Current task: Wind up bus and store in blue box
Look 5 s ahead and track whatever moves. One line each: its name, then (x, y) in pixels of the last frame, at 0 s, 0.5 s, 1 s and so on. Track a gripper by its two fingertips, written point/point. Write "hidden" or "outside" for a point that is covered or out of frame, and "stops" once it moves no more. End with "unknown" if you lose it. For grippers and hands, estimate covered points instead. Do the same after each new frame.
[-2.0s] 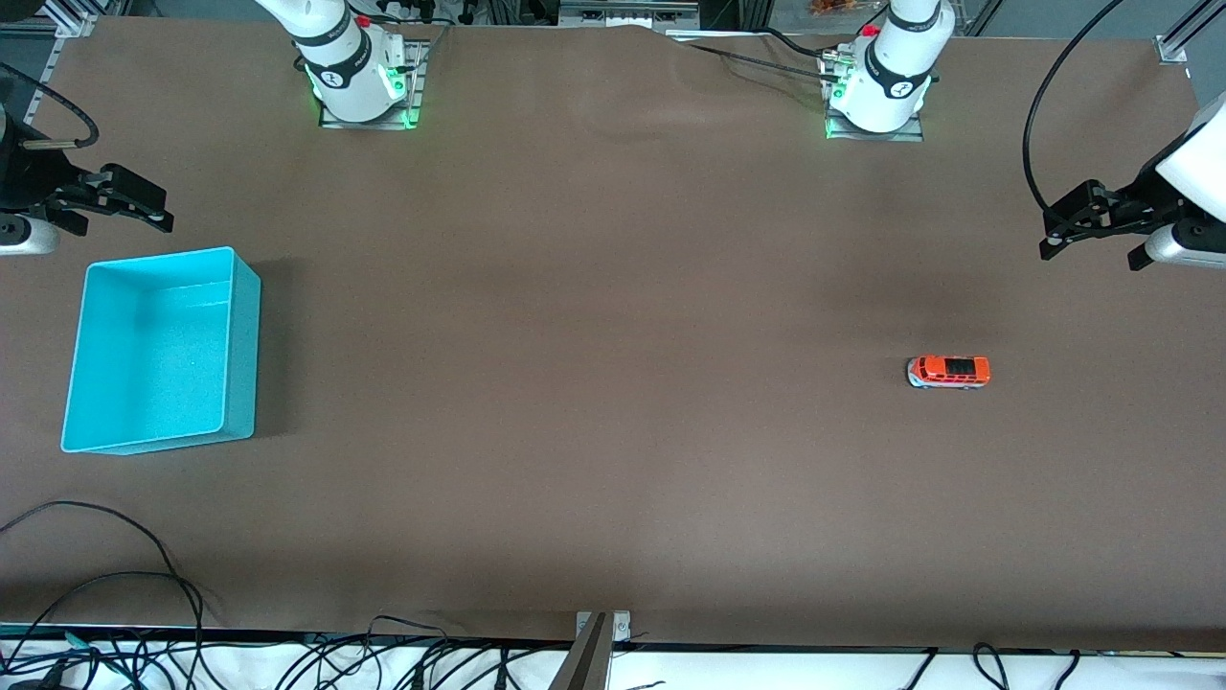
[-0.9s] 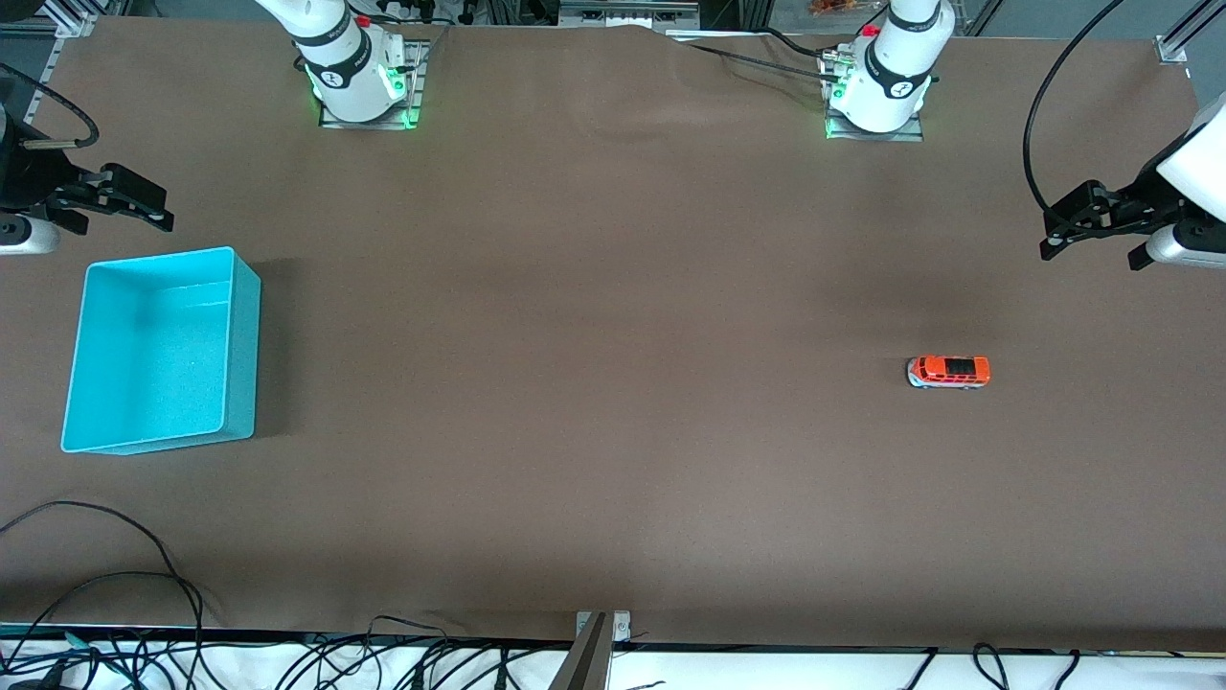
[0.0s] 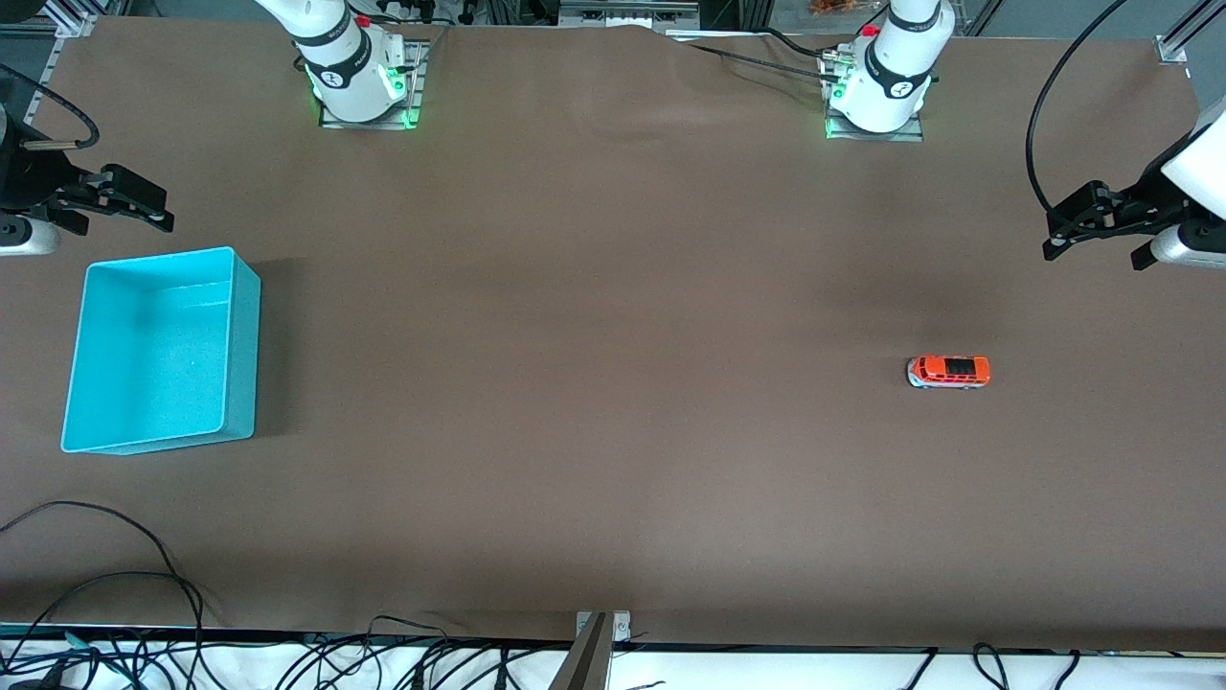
robot's left gripper: (1049, 251)/(1130, 260) (1052, 250)/(1132, 258) (1050, 252)/(1130, 260) (1050, 252)/(1129, 261) (1050, 252)/(1129, 261) (1049, 253)/(1129, 261) (1045, 256)/(1124, 264) (1024, 272)/(1097, 296) (1048, 316)/(1103, 361) (1040, 350)/(1072, 403) (982, 334)/(999, 387)

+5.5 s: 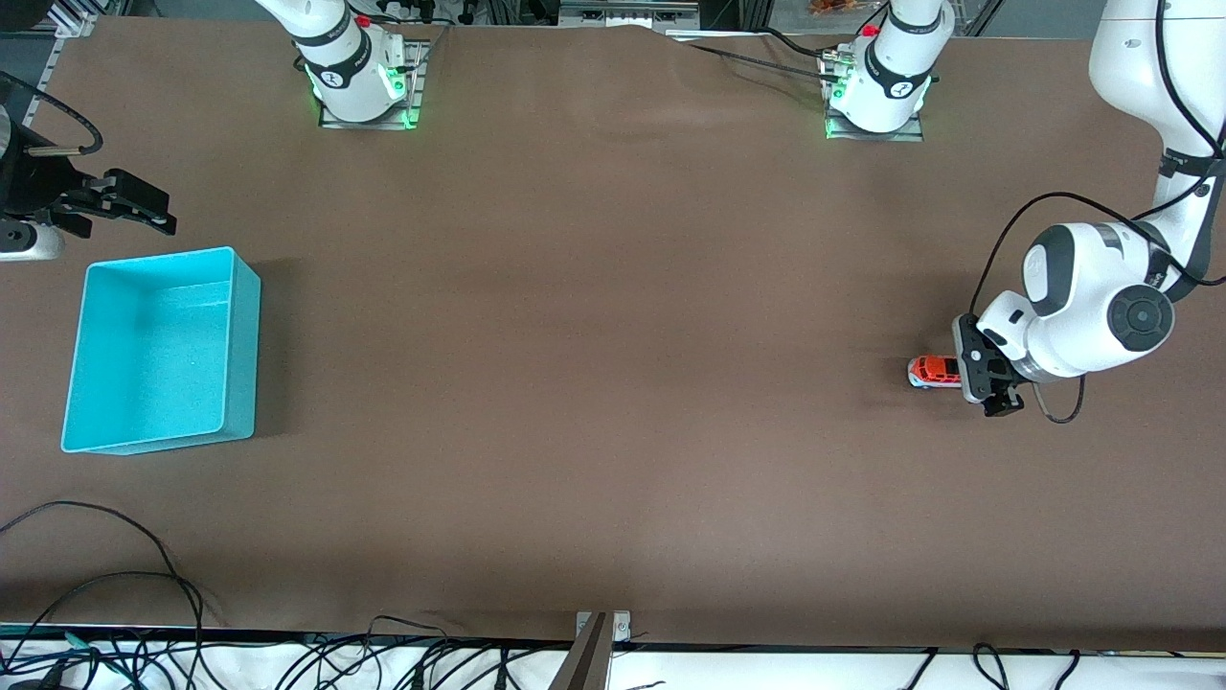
orange toy bus: (948, 372) (948, 371) (948, 370) (948, 370) (948, 370) (959, 369) (976, 369) (996, 368) (1020, 366) (1048, 363) (1065, 360)
robot's left gripper: (966, 347)/(975, 399) (955, 334)/(959, 384) (947, 345)/(950, 381) (946, 353)/(948, 379) (945, 353)/(949, 379) (945, 353)/(949, 379) (959, 353)/(963, 379) (999, 352)/(1005, 378) (1016, 352)/(1022, 377) (1048, 348)/(1055, 373) (1068, 343)/(1074, 369)

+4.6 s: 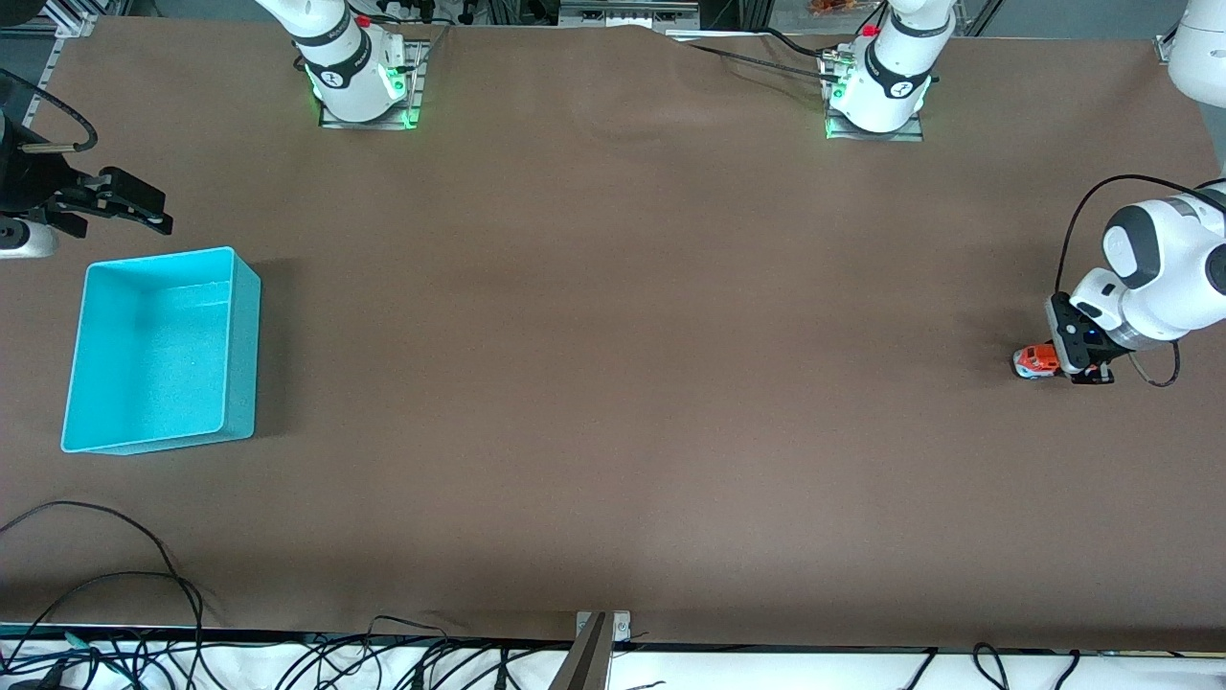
orange toy bus: (1054, 362) (1068, 360) (1081, 357) (1078, 354) (1070, 352) (1063, 349) (1001, 342) (897, 331) (734, 314) (554, 296) (404, 280)
robot's left gripper: (1052, 347)/(1060, 372) (1070, 343)/(1076, 368) (1085, 342)/(1091, 367) (1090, 342)/(1096, 367) (1081, 337)/(1087, 365) (1089, 336)/(1099, 382) (1109, 332)/(1123, 384) (1065, 335)/(1084, 392) (1050, 320)/(1083, 378) (1040, 301)/(1093, 355) (1011, 290)/(1077, 333)

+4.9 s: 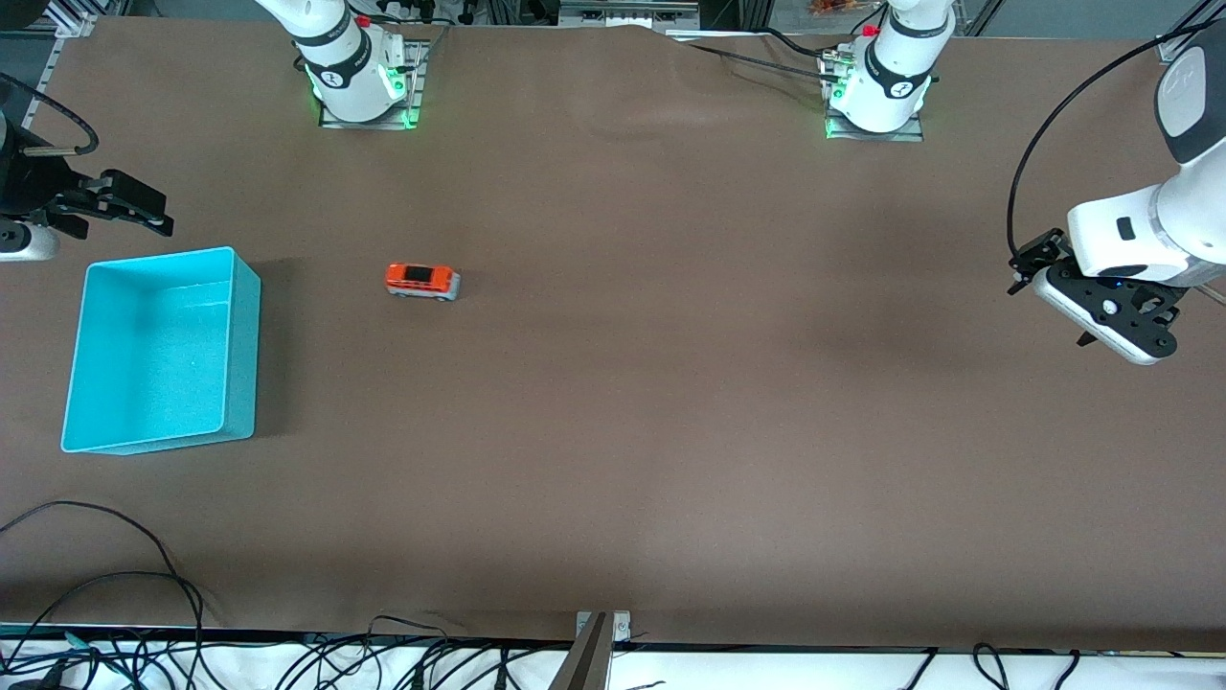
orange toy bus: (423, 282) (328, 272) (317, 271) (305, 271) stops
robot's left gripper: (1018, 289)/(1081, 336) (995, 290)/(1066, 326) (1019, 265)/(1093, 297) (1051, 234)/(1129, 264) (1064, 224)/(1144, 243) (1098, 223)/(1179, 236) (1082, 222)/(1162, 237) (1077, 221)/(1158, 237) (1072, 219)/(1152, 235) (1057, 224)/(1134, 241) (1051, 222)/(1130, 242)
robot's right gripper: (89, 231)/(166, 228) (90, 231)/(166, 228) (90, 231)/(166, 228) (91, 231)/(167, 228) (92, 233)/(168, 230) (86, 236)/(161, 235) (133, 259)/(201, 258) (188, 277)/(248, 276) (236, 265)/(289, 264) (261, 257)/(308, 270) (276, 240)/(311, 272)

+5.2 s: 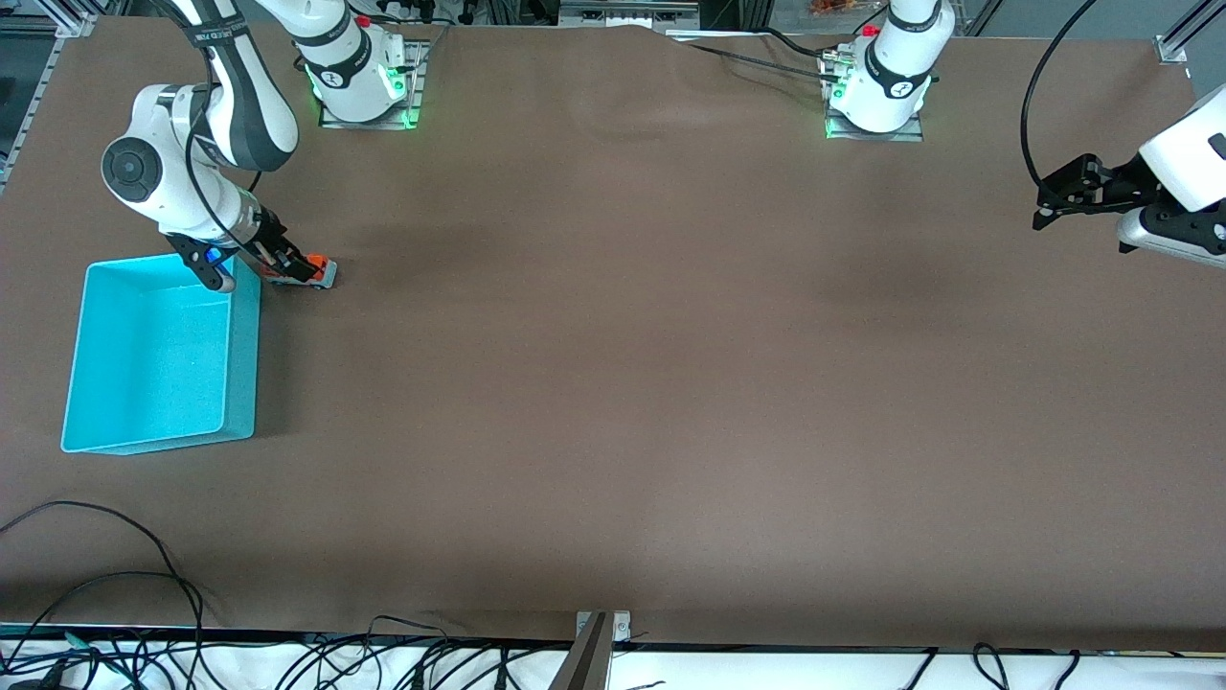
orange toy bus: (299, 270) (299, 270) (299, 270) (299, 270) (299, 270) (292, 266) (264, 263) (205, 270) (160, 289) (141, 314) (160, 332)
robot's right gripper: (282, 234)/(311, 270) (278, 238)/(298, 277) (285, 243)/(301, 283) (291, 243)/(307, 283) (297, 257)/(307, 287) (296, 265)/(303, 287) (261, 250)/(278, 271) (202, 267)/(232, 275) (151, 281)/(183, 283) (129, 309)/(162, 309) (152, 330)/(183, 330)

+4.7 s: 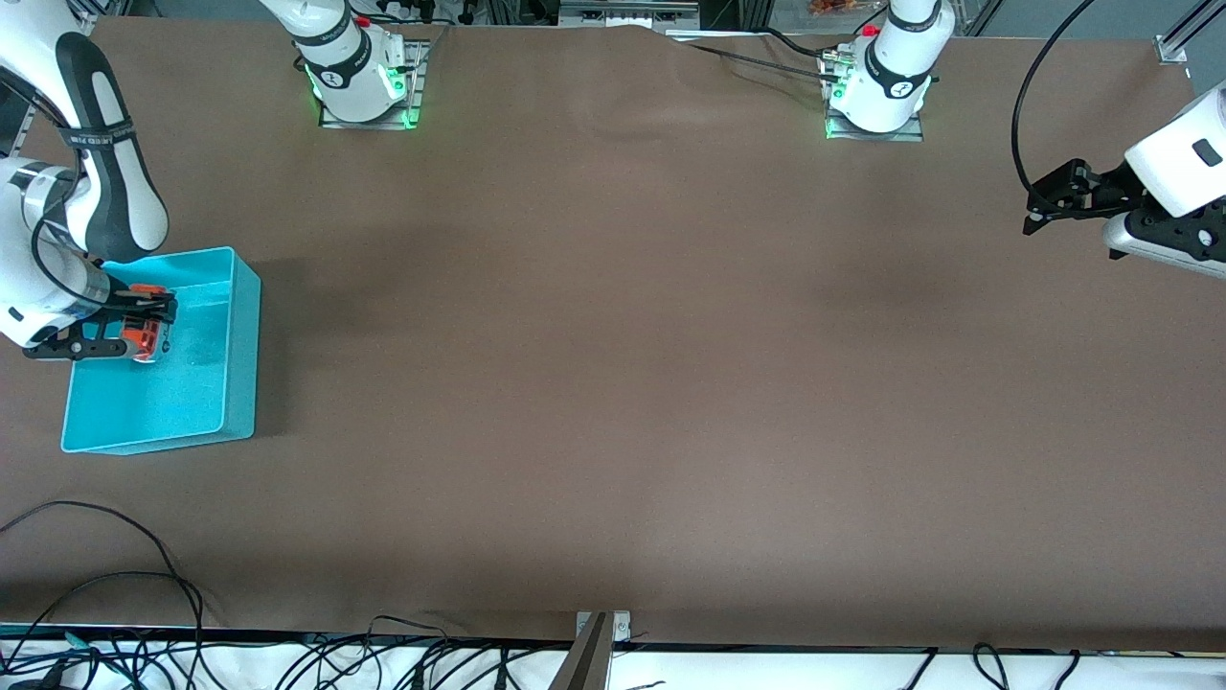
orange toy bus: (147, 324) (169, 337) stops
robot's right gripper: (137, 319)/(170, 318) (162, 334)/(192, 333) (155, 334)/(205, 335) (118, 314)/(176, 319) (105, 286)/(167, 292) (73, 233)/(137, 242) (71, 224)/(142, 229) (116, 228)/(188, 230) (116, 235)/(190, 235) (104, 232)/(178, 231) (102, 232)/(176, 231)

